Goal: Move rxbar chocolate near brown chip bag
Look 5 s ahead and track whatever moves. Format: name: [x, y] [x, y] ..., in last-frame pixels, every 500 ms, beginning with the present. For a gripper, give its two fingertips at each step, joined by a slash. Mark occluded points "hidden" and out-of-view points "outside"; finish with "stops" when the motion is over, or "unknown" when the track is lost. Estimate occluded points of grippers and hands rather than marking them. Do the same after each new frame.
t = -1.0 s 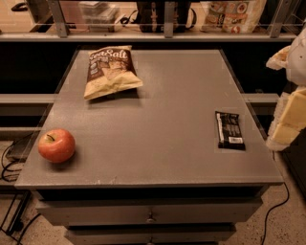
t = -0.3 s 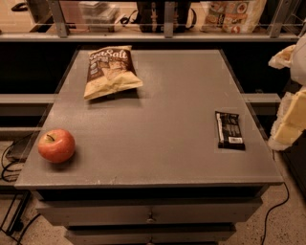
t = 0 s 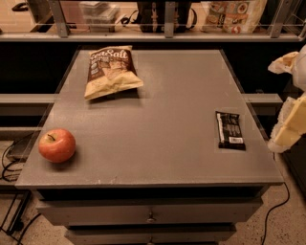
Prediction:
black rxbar chocolate bar: [230, 131] [230, 131] [230, 131] [230, 131] [230, 131] [230, 131] [230, 132] [231, 134] [231, 135] [217, 102] [215, 84]
robot gripper: [273, 148]/[270, 69] [261, 150]/[259, 81] [245, 151]/[244, 89] [232, 158]/[229, 97] [228, 164]/[224, 106] [231, 163]/[226, 109] [231, 158]/[226, 113] [230, 150]/[226, 117] [229, 149]/[225, 119] [216, 116]/[212, 85] [212, 99]/[209, 66]

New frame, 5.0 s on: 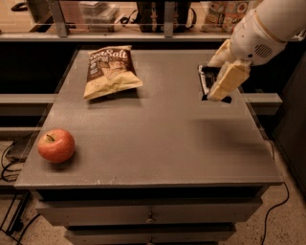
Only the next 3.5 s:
black rxbar chocolate bar: [215, 84] [211, 84] [190, 82] [166, 79] [149, 77] [142, 73] [138, 70] [142, 76]
robot gripper: [212, 99]/[209, 66] [208, 99]/[206, 66] [187, 96]/[186, 65] [163, 92]/[163, 64] [146, 87]/[147, 63] [139, 83]/[140, 60] [133, 80]/[136, 57] [136, 79]/[137, 51]

